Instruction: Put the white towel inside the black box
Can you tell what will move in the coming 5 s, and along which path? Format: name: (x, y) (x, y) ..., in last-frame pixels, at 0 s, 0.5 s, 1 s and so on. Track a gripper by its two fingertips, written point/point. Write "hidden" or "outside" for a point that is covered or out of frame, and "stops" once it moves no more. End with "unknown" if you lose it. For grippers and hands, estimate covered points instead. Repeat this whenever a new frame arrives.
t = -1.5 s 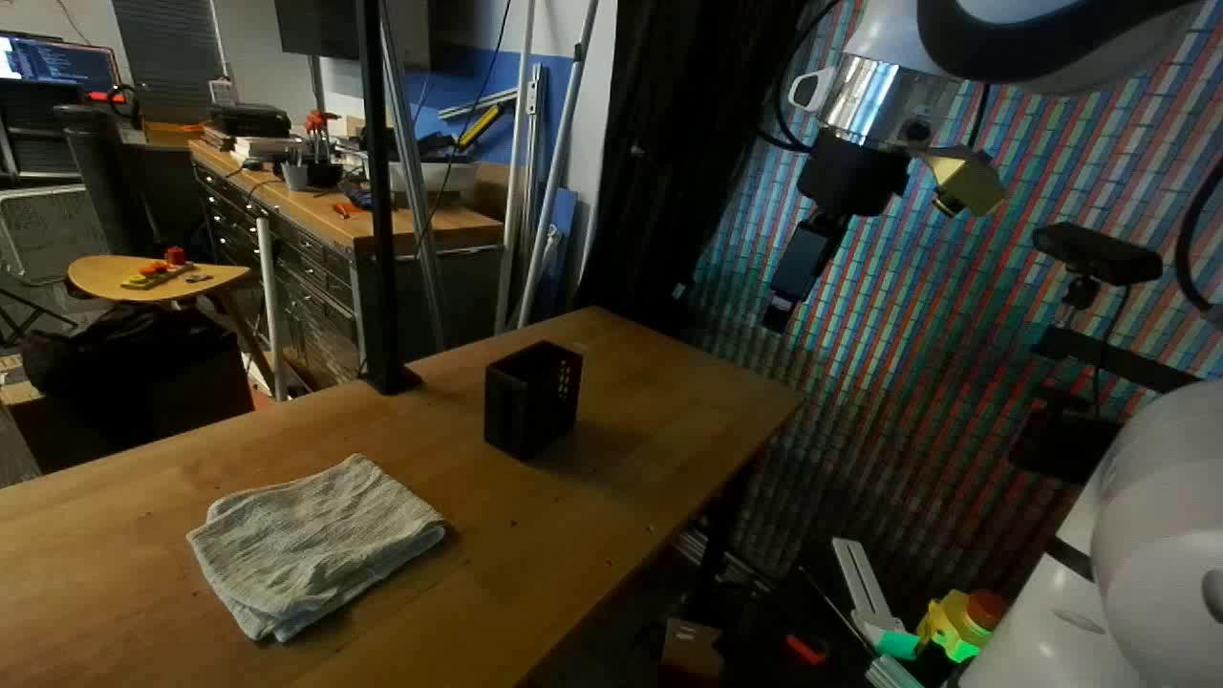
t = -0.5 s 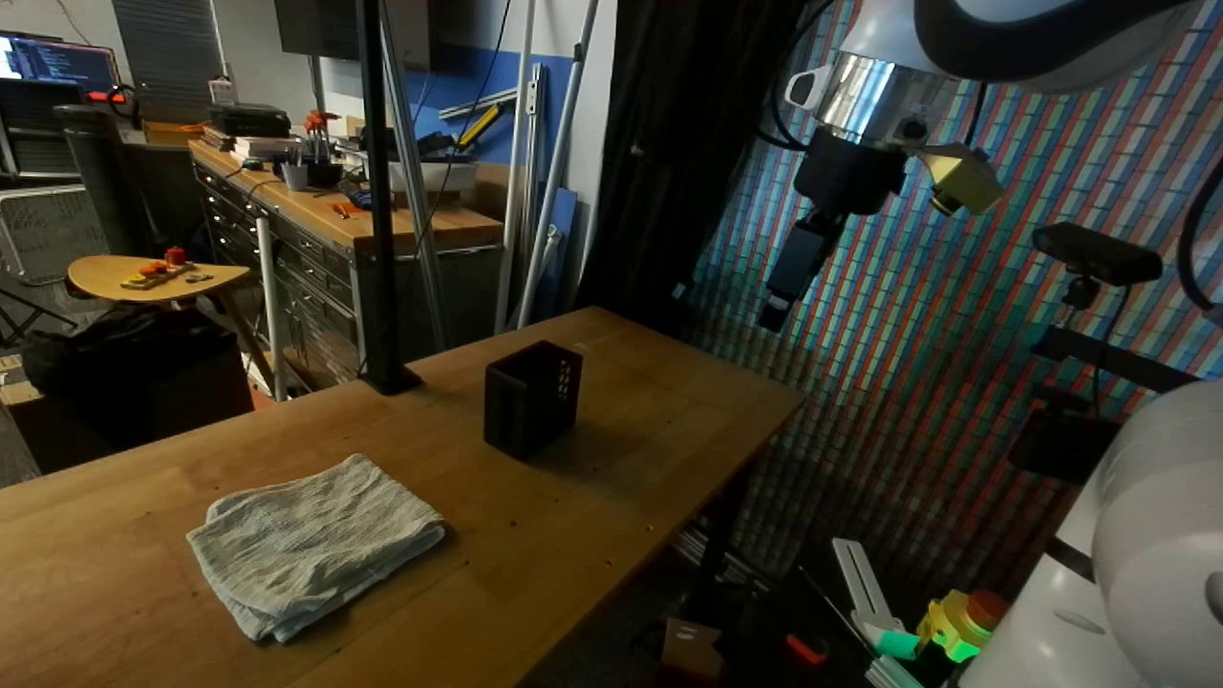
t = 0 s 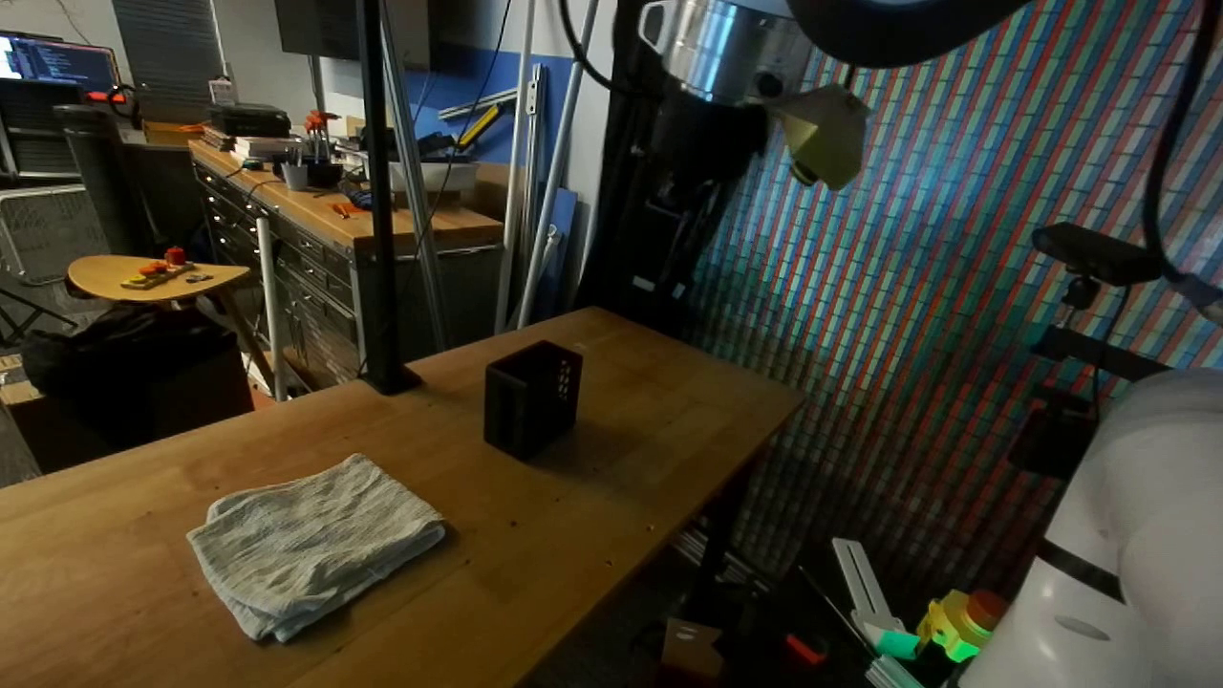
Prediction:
white towel: (313, 543) (313, 543) (313, 543) (313, 543) (313, 543) (313, 543) (313, 543) (311, 543) (309, 539) (329, 501) (448, 373)
gripper: (676, 256)/(646, 301) (506, 246)/(467, 297) (388, 268)/(346, 317) (323, 353)/(285, 406) (305, 402)/(279, 457) (303, 469)/(286, 525) (311, 513)/(298, 570) (301, 530)/(292, 567) (301, 539)/(299, 549) (325, 484)/(322, 495) (442, 341)/(438, 349)

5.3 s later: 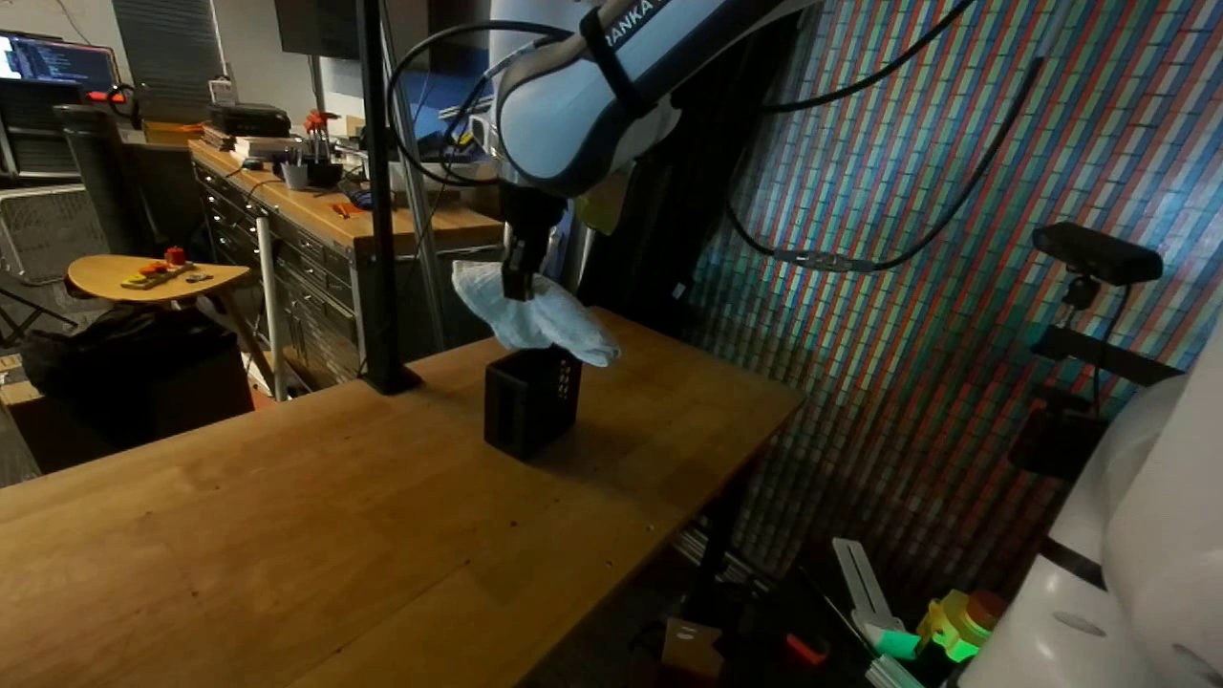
white towel: (535, 315) (566, 306) (548, 319) (561, 357) (551, 364) (543, 369) (543, 369) (544, 369) (543, 371) (555, 367) (556, 367)
gripper: (524, 293)/(521, 300) (565, 283)/(562, 290) (546, 298)/(542, 304) (562, 340)/(558, 345) (553, 353)/(549, 358) (533, 362)/(529, 367) (533, 375)/(528, 379) (532, 381)/(527, 385) (529, 397)/(525, 400) (553, 359)/(545, 369) (560, 279)/(548, 298)

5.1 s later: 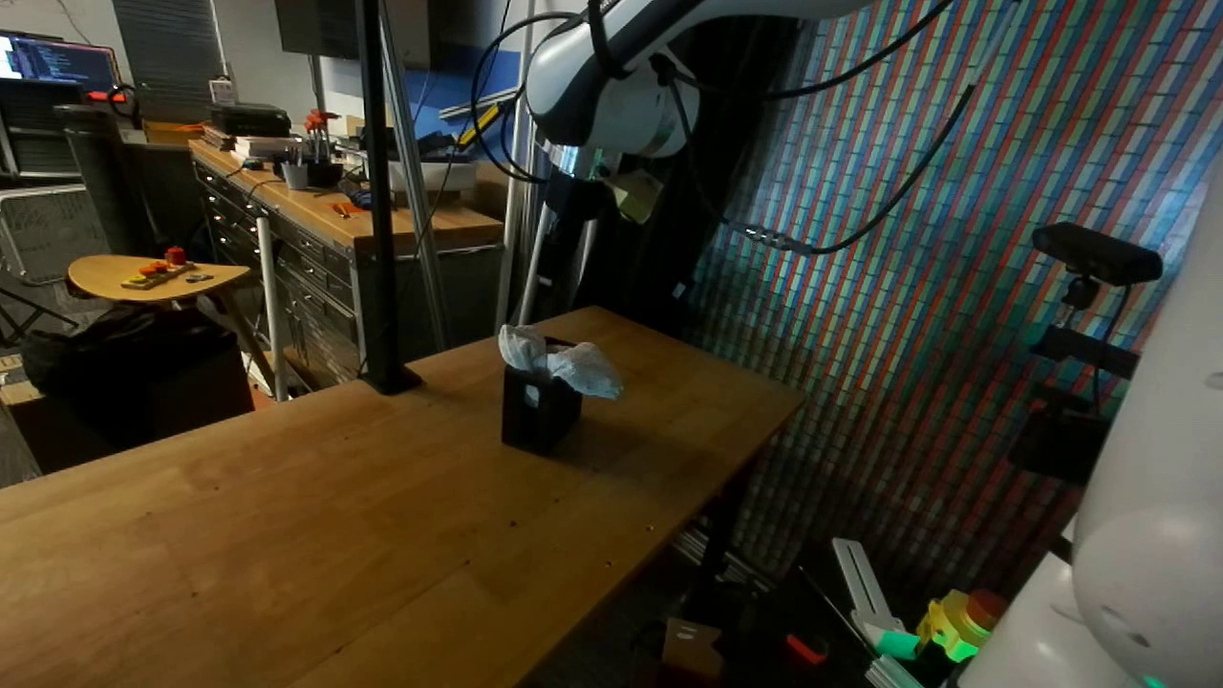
white towel: (556, 367) (556, 367) (556, 367) (555, 368) (541, 391) (539, 406) stops
gripper: (558, 279)/(547, 296) (540, 301)/(538, 304) (552, 318)/(552, 318) (544, 357)/(544, 357) (531, 405)/(531, 405) (533, 437)/(533, 437) (541, 404)/(541, 404) (554, 302)/(554, 302) (588, 308)/(587, 308) (603, 344)/(603, 345) (592, 366)/(592, 366)

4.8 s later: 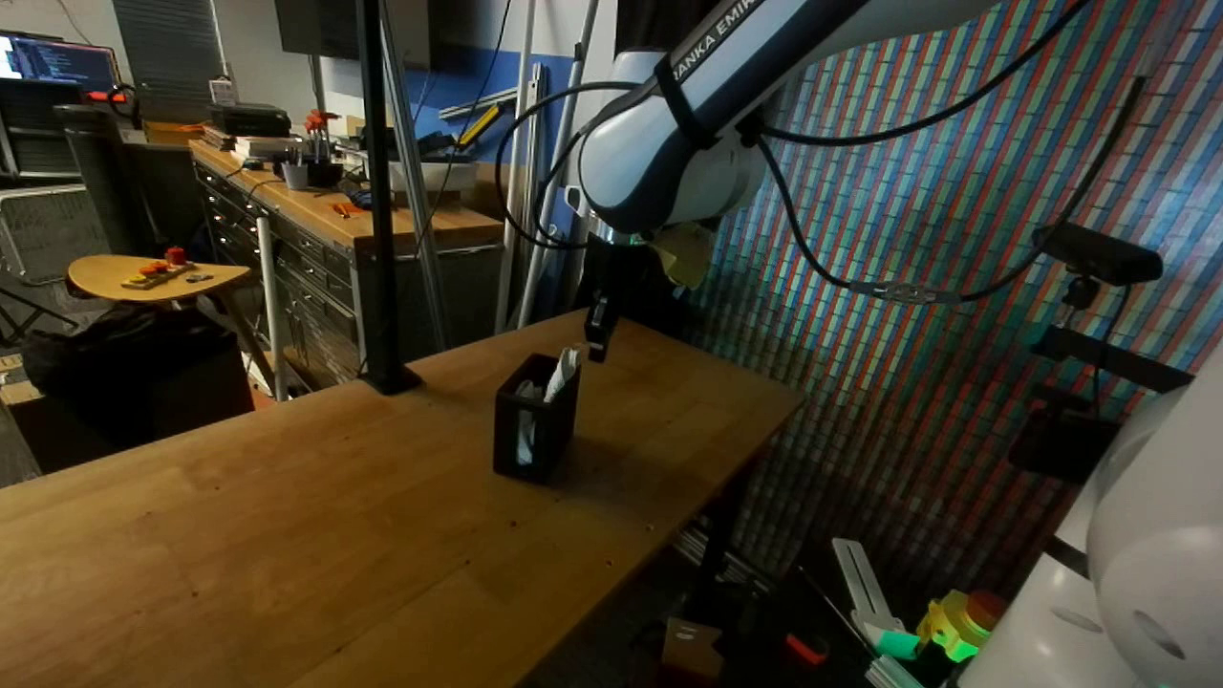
white towel: (539, 405) (538, 406) (537, 407) (535, 409) (533, 419) (519, 433) (523, 432) stops
gripper: (598, 357)/(598, 357) (579, 372)/(579, 372) (550, 365)/(550, 365) (537, 375)/(537, 375) (541, 401)/(541, 401) (517, 433)/(517, 433) (505, 446)/(505, 446) (528, 426)/(528, 426) (551, 356)/(551, 357) (583, 332)/(583, 333) (592, 339)/(592, 339)

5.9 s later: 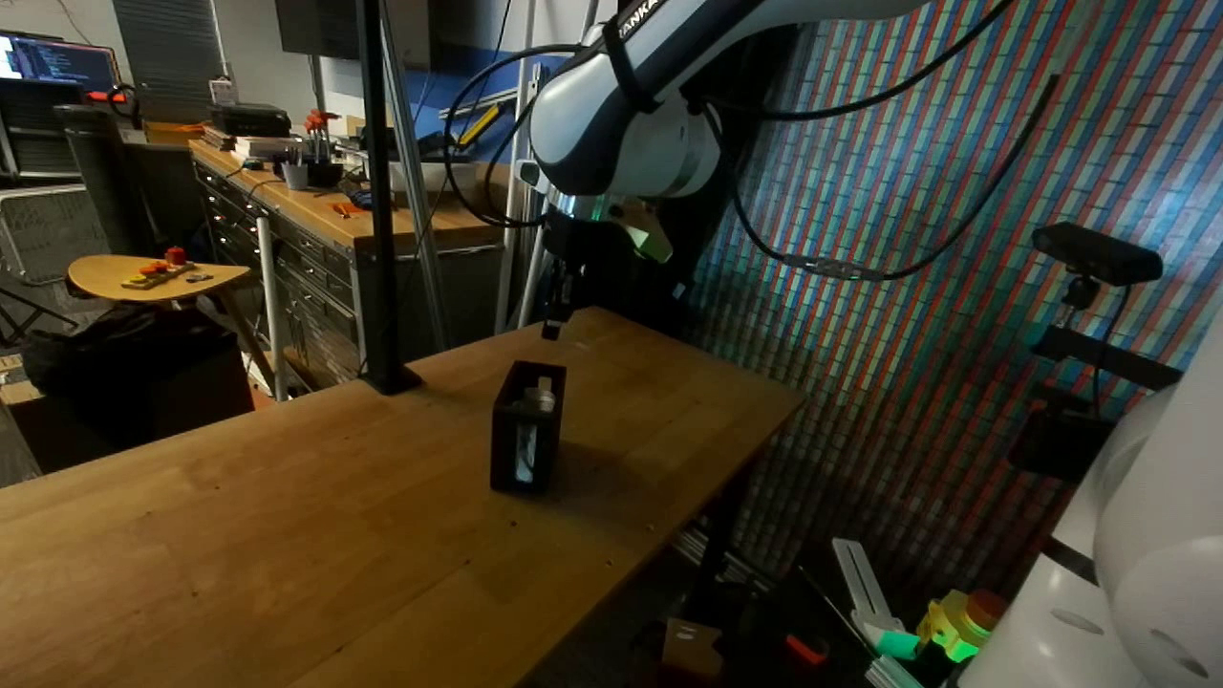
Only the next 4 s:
gripper: (551, 335)/(551, 336) (531, 342)/(531, 342) (534, 377)/(534, 378) (540, 412)/(540, 413) (536, 427)/(536, 427) (534, 422)/(534, 422) (535, 367)/(535, 368) (541, 313)/(538, 323) (541, 316)/(538, 326)

